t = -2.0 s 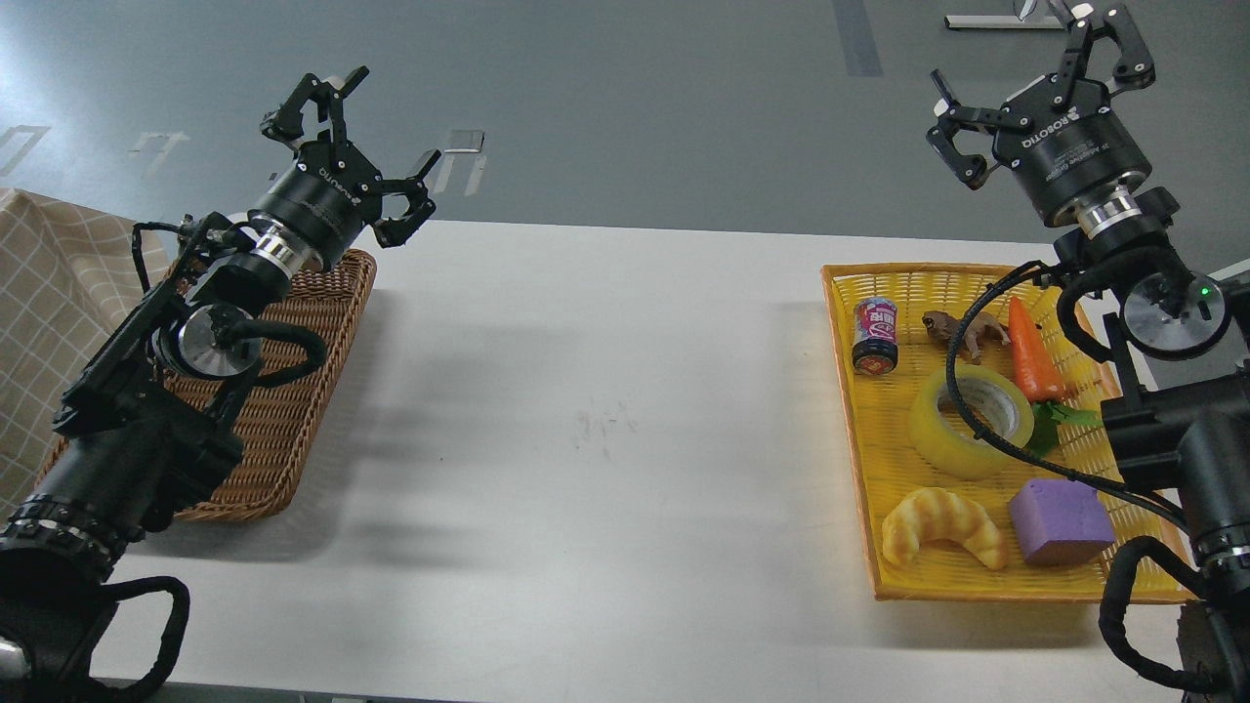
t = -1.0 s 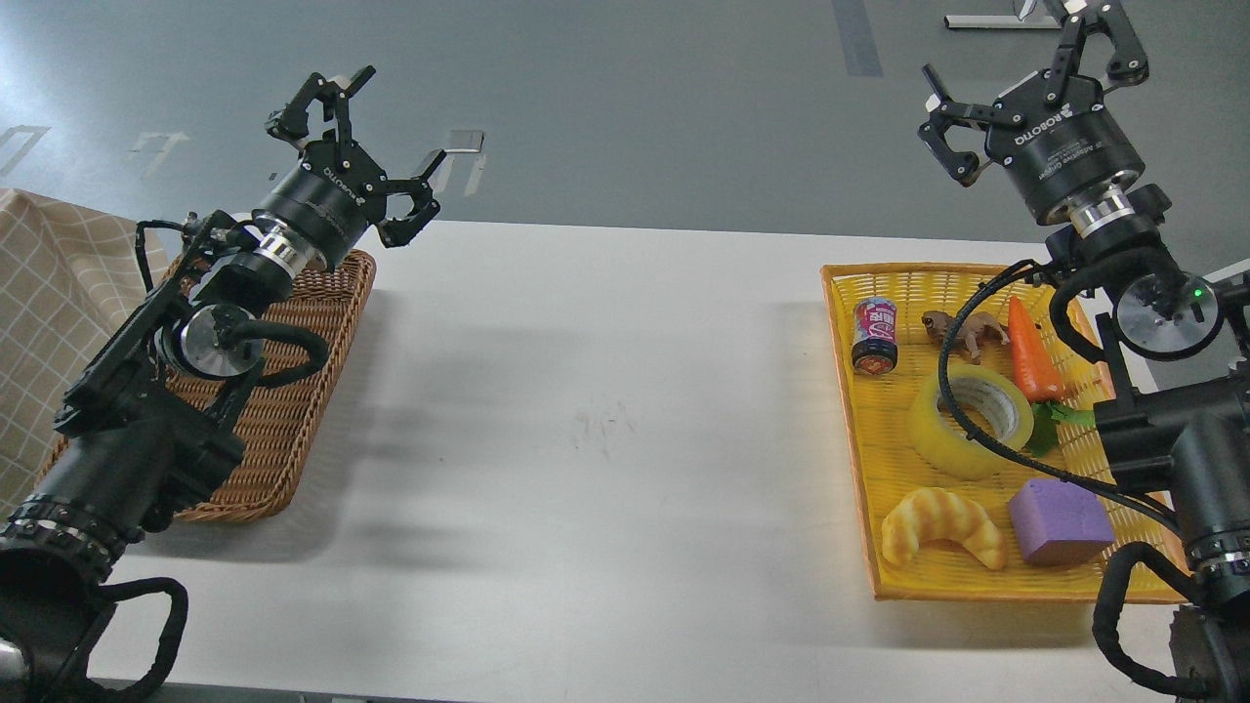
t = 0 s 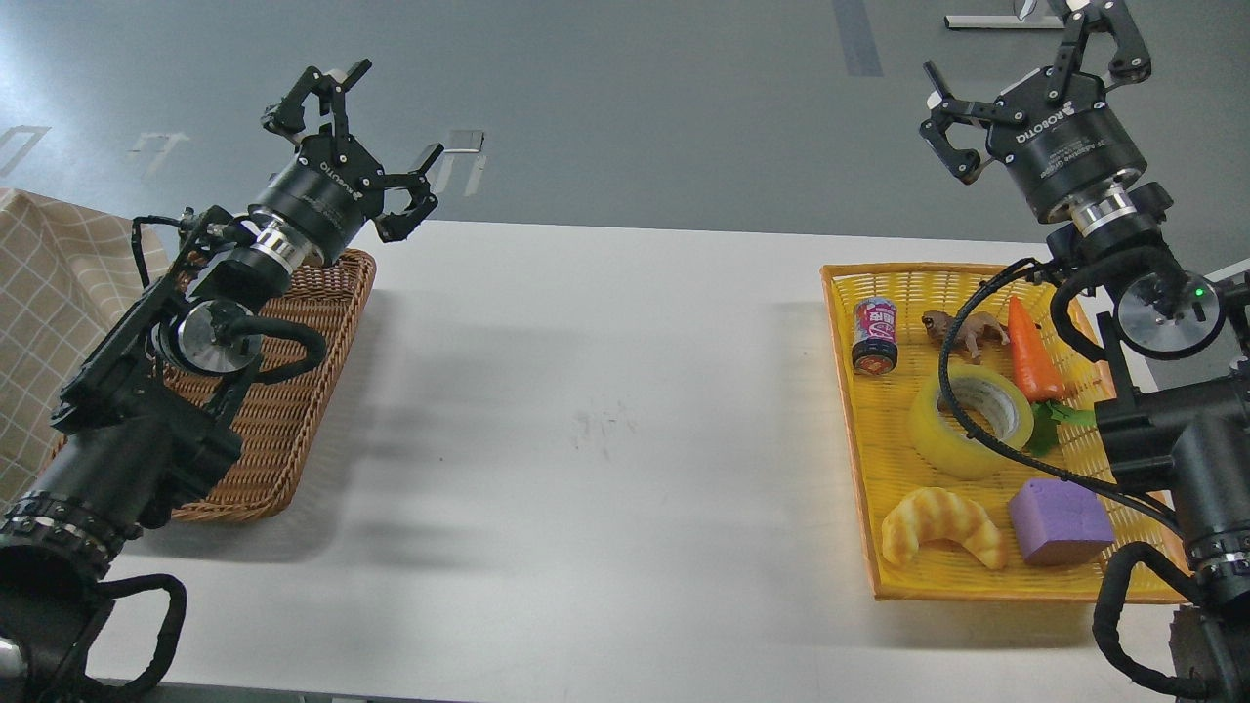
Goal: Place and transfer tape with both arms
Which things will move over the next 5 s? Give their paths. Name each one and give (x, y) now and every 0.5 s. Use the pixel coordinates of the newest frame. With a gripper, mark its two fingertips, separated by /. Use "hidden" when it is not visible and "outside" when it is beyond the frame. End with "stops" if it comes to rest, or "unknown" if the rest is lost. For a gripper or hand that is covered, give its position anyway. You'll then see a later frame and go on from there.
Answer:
robot's left gripper: (363, 67)/(431, 143) (362, 65)/(430, 141) (362, 66)/(430, 141) (358, 62)/(427, 138) (358, 56)/(428, 132) (352, 49)/(423, 126) (355, 49)/(427, 126) (355, 51)/(426, 128) (348, 37)/(421, 116) stops
robot's right gripper: outside/(935, 60) outside/(937, 58) outside/(916, 70) (926, 28)/(861, 130) (953, 144)/(965, 221) (1071, 205)/(1135, 247) (1108, 298)/(1203, 304) (1053, 363)/(1141, 361) (999, 370)/(1074, 361) (990, 393)/(1064, 382) (981, 405)/(1043, 397)

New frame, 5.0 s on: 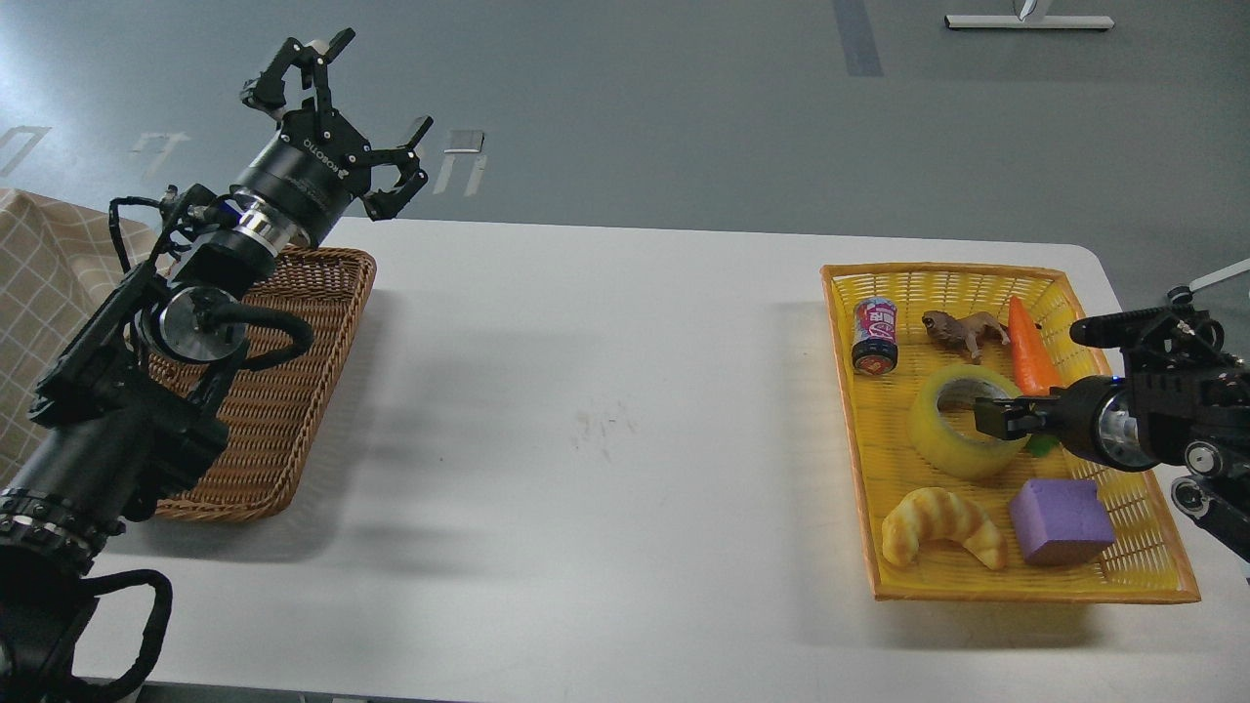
yellow tape roll: (971, 420) (964, 418) (942, 385) (928, 296) (794, 290) (645, 332) (609, 362) (621, 377) (624, 394) (627, 410) (627, 413)
robot's right gripper: (981, 406)/(1040, 398) (990, 402)/(1000, 401) (986, 367)/(986, 367) (978, 281)/(978, 281) (825, 258)/(825, 258) (683, 301)/(683, 301) (635, 338)/(635, 338) (657, 350)/(657, 350) (658, 378)/(658, 378) (660, 383)/(660, 383) (655, 388)/(665, 383)

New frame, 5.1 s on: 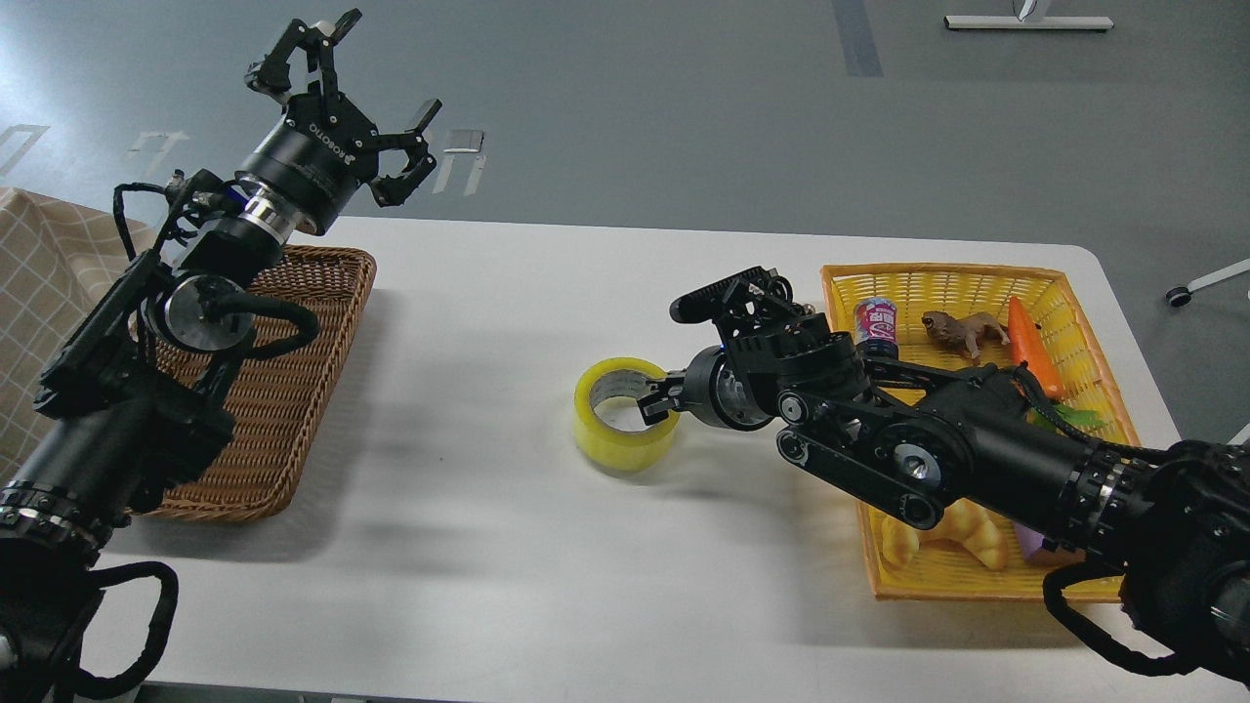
robot's left gripper: (352, 16)/(428, 98) (352, 15)/(428, 97) (350, 10)/(426, 93) (348, 11)/(424, 94) (349, 11)/(425, 94) (348, 20)/(423, 102) (355, 17)/(430, 101) outside/(431, 71) (478, 13)/(488, 99) (564, 162)/(516, 186) (592, 289)/(526, 261)
robot's right gripper: (650, 390)/(670, 381) (622, 396)/(690, 368) (647, 327)/(719, 306) (766, 122)/(820, 161) outside outside/(963, 16) outside/(937, 30) outside/(915, 48) outside/(934, 66) (1062, 8)/(949, 82) (1052, 49)/(944, 119)

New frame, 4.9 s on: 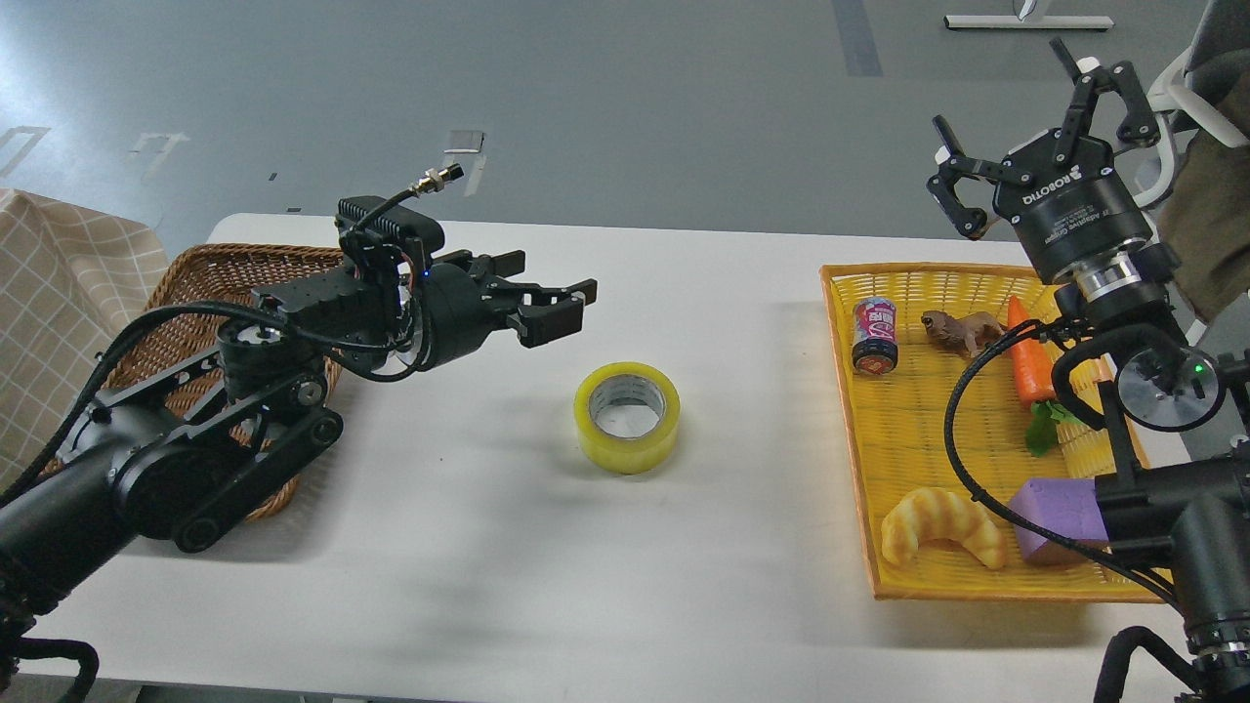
yellow tape roll: (627, 416) (627, 416) (627, 416) (628, 416) (629, 416) (631, 416) (568, 357) (460, 290) (349, 232) (285, 296) (252, 342)
robot's left gripper: (594, 283)/(529, 257) (618, 333)/(552, 298) (631, 370)/(568, 335) (628, 390)/(583, 364) (607, 390)/(600, 386) (602, 386)/(602, 386) (582, 295)/(582, 295) (465, 209)/(465, 209) (307, 203)/(307, 203) (219, 276)/(219, 276) (180, 330)/(180, 330)
robot's right gripper: (1053, 41)/(944, 111) (1055, 110)/(955, 174) (1053, 120)/(953, 184) (1052, 124)/(952, 186) (1050, 133)/(951, 194) (1050, 134)/(951, 195) (1050, 131)/(951, 192) (1050, 130)/(951, 191) (1036, 131)/(939, 192) stops

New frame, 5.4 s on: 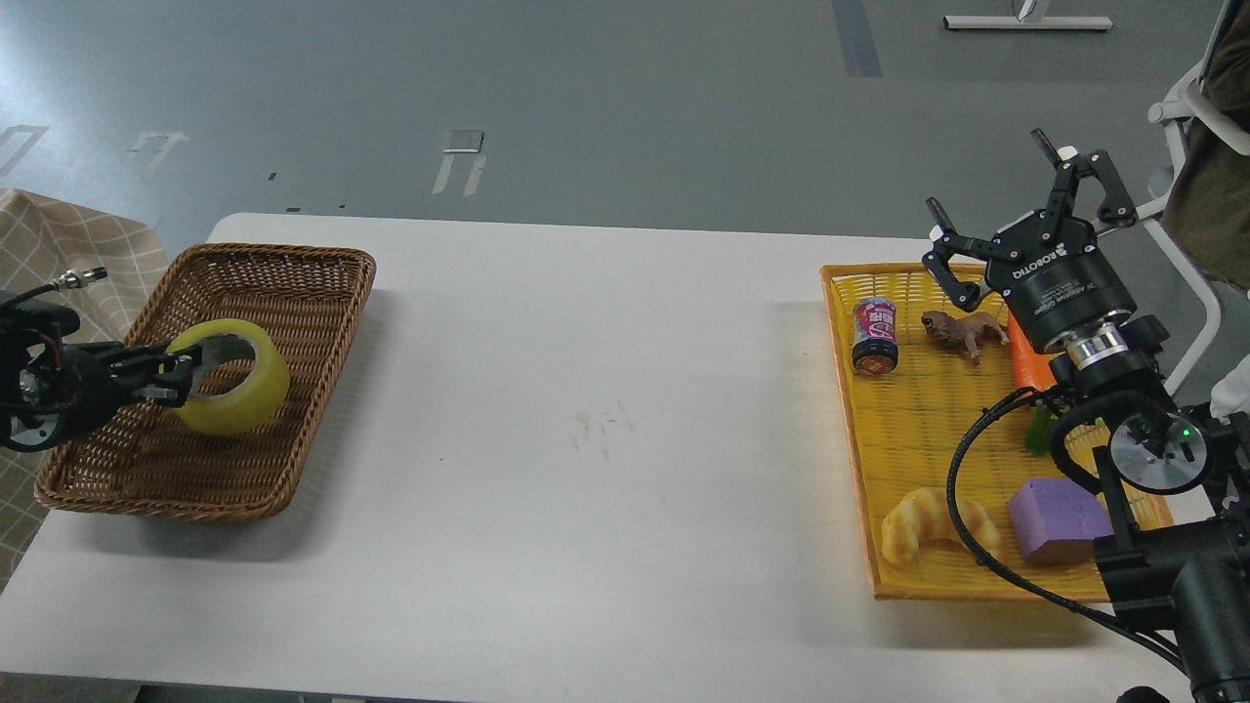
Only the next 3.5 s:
robot's left gripper: (190, 351)/(190, 351) (204, 368)/(183, 364) (225, 367)/(155, 352) (241, 150)/(183, 163) outside/(290, 22) outside outside/(522, 75) (481, 76)/(534, 158)
robot's right gripper: (1034, 136)/(937, 197) (1036, 136)/(938, 197) (1035, 136)/(938, 198) (1042, 124)/(944, 187) (1077, 57)/(969, 128) outside/(982, 50) outside/(938, 56) (940, 23)/(846, 97)

